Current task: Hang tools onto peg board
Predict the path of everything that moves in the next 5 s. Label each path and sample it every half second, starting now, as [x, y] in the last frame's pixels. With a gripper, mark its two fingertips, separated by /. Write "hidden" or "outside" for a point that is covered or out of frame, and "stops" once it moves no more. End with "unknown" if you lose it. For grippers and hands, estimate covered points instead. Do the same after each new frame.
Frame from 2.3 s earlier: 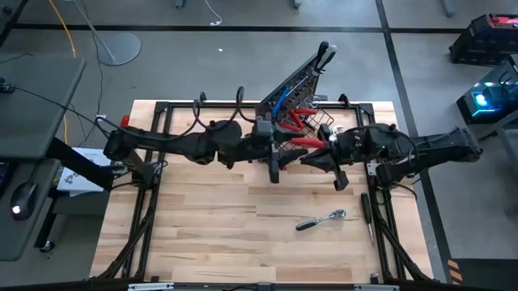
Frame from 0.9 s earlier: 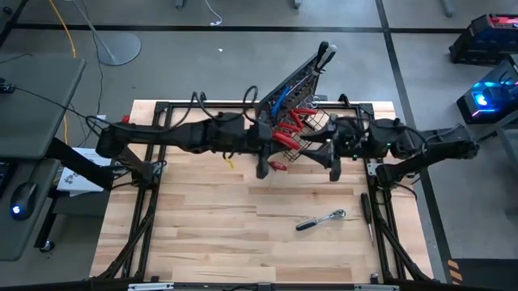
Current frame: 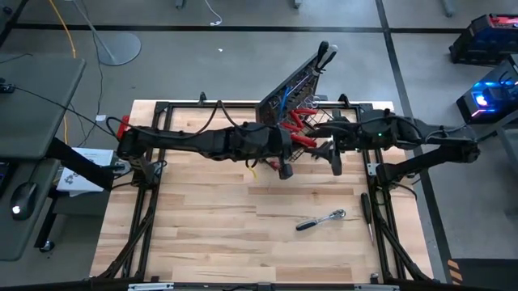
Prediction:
red T-handle hex key: [302, 140] [299, 139] [319, 125] [346, 107] [335, 103] [325, 98] [321, 94] [321, 92] [316, 97] [311, 103] [312, 106]
robot's left gripper: [307, 143]/[307, 143] [305, 145]/[305, 145] [294, 165]/[294, 167] [281, 170]/[281, 170] [256, 150]/[256, 150] [238, 127]/[238, 127] [233, 115]/[233, 115] [237, 107]/[237, 107] [240, 100]/[240, 100] [242, 98]/[242, 98] [239, 96]/[239, 96]
robot's right gripper: [304, 149]/[305, 137] [294, 143]/[295, 141] [316, 135]/[317, 133] [345, 112]/[346, 111] [332, 97]/[333, 95] [320, 97]/[321, 95] [316, 104]/[317, 102] [319, 94]/[320, 92] [310, 101]/[311, 99] [310, 105]/[312, 102] [315, 110]/[320, 98]

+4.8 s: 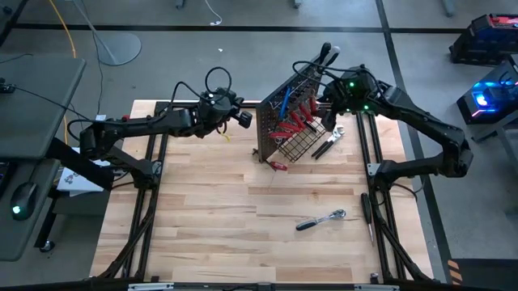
red T-handle hex key: [277, 168] [277, 168] [277, 168] [279, 168] [280, 168] [282, 167] [282, 167] hidden hidden [275, 212] hidden
robot's left gripper: [242, 98]/[242, 98] [231, 115]/[231, 115] [265, 179]/[265, 179] [277, 175]/[281, 177] [273, 180]/[278, 181] [267, 210]/[267, 210] [277, 175]/[277, 175] [286, 159]/[286, 159] [286, 167]/[286, 167] [277, 199]/[277, 199] [269, 217]/[269, 217]
robot's right gripper: [310, 113]/[315, 102] [329, 109]/[334, 97] [343, 123]/[351, 115] [347, 123]/[355, 114] [354, 123]/[361, 112] [358, 131]/[363, 121] [366, 122]/[366, 121] [368, 117]/[368, 117] [368, 116]/[368, 116] [364, 122]/[364, 122] [363, 141]/[363, 141]

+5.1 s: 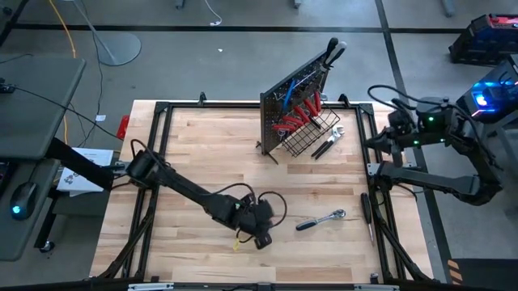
red T-handle hex key: hidden hidden hidden hidden [266, 197] [243, 143] [242, 132] [246, 155] [249, 202] [249, 250] [249, 250]
robot's left gripper: [269, 220]/[269, 221] [261, 214]/[265, 223] [259, 217]/[263, 227] [256, 220]/[256, 220] [262, 200]/[262, 200] [241, 149]/[241, 149] [244, 129]/[244, 129] [241, 126]/[241, 126] [242, 149]/[242, 149] [241, 204]/[241, 205] [247, 229]/[240, 239]
robot's right gripper: [361, 144]/[361, 144] [352, 150]/[352, 149] [343, 146]/[341, 137] [327, 146]/[325, 139] [307, 153]/[305, 143] [276, 154]/[275, 145] [254, 140]/[255, 129] [257, 131]/[260, 119] [275, 140]/[277, 127] [294, 143]/[297, 131] [303, 163]/[306, 152]

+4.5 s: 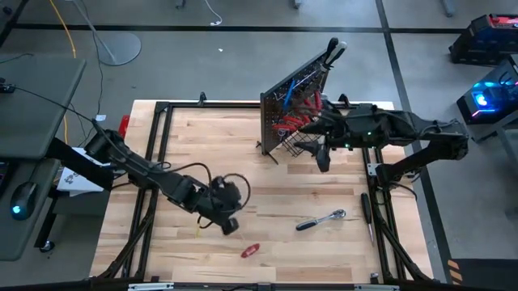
red T-handle hex key: [249, 250] [249, 250] [249, 251] [252, 237] [246, 178] [236, 135] [244, 130] [247, 128] [248, 127] [258, 126] [305, 121]
robot's left gripper: [241, 204]/[241, 205] [247, 229]/[240, 239] [247, 245]/[241, 253] [243, 242]/[243, 242] [248, 185]/[248, 185] [235, 141]/[235, 141] [239, 133]/[239, 133] [248, 133]/[248, 133] [249, 133]/[249, 133] [245, 127]/[245, 127] [227, 155]/[227, 155]
robot's right gripper: [294, 143]/[297, 131] [303, 163]/[306, 152] [307, 175]/[310, 164] [312, 191]/[314, 179] [296, 179]/[301, 169] [245, 147]/[250, 141] [246, 135]/[253, 128] [246, 129]/[254, 123] [249, 123]/[250, 122] [254, 123]/[255, 122] [314, 132]/[315, 131]

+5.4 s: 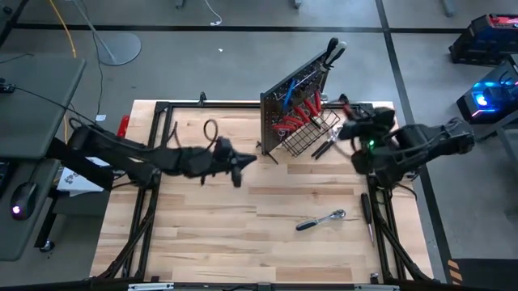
black pegboard with wire basket: [298, 101] [298, 101] [298, 101] [298, 101] [298, 101] [298, 101] [298, 101] [298, 101] [298, 101] [297, 102] [289, 107]
red T-handle hex key: [317, 101] [317, 101] [317, 101] [317, 101] [317, 101] [317, 101] [317, 101] [317, 101] [317, 101] [316, 101] [309, 108]
red T-handle hex key: [346, 109] [356, 97] [357, 86] [345, 79] [337, 82] [329, 86] [326, 92] [325, 95] [325, 95] [325, 95] [319, 103]
robot's left gripper: [256, 158]/[256, 158] [254, 125]/[254, 125] [241, 102]/[241, 102] [239, 98]/[239, 98] [239, 98]/[239, 98] [239, 98]/[239, 98] [238, 96]/[238, 96] [243, 113]/[243, 113] [246, 125]/[246, 125] [262, 138]/[262, 138] [259, 127]/[259, 127]
robot's right gripper: [346, 112]/[348, 112] [355, 104]/[357, 104] [350, 79]/[351, 79] [345, 75]/[347, 75] [336, 76]/[337, 76] [325, 84]/[328, 83] [332, 86]/[341, 83] [344, 78]/[344, 78] [325, 69]/[325, 69] [322, 70]/[322, 70] [320, 79]/[320, 79]

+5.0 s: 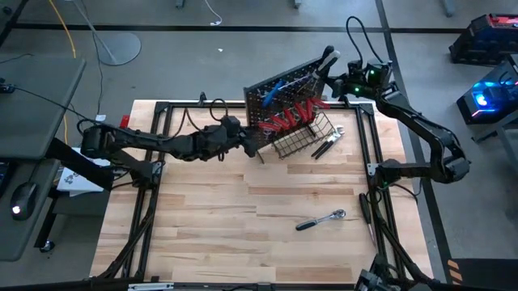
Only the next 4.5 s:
black pegboard with wire basket: [289, 107] [274, 111] [263, 112] stops
red T-handle hex key: [309, 108] [295, 116] [280, 120] stops
red T-handle hex key: [319, 103] [306, 112] [292, 118] [289, 120] stops
black-handled pliers: [328, 142] [328, 142] [328, 142] [328, 142] [328, 142] [328, 142] [328, 143] [328, 144] [335, 152] [331, 157]
robot's left gripper: [259, 127]/[259, 127] [244, 126]/[244, 126] [230, 119]/[230, 119] [222, 117]/[222, 117] [226, 153]/[226, 153] [227, 163]/[227, 163] [228, 169]/[228, 169] stops
robot's right gripper: [320, 79]/[320, 79] [312, 89]/[312, 89] [304, 97]/[304, 97] [307, 98]/[307, 98] [327, 139]/[327, 139] [327, 146]/[337, 150] [325, 143]/[335, 149] [329, 148]/[333, 149] [337, 150]/[337, 150] [338, 149]/[338, 149]

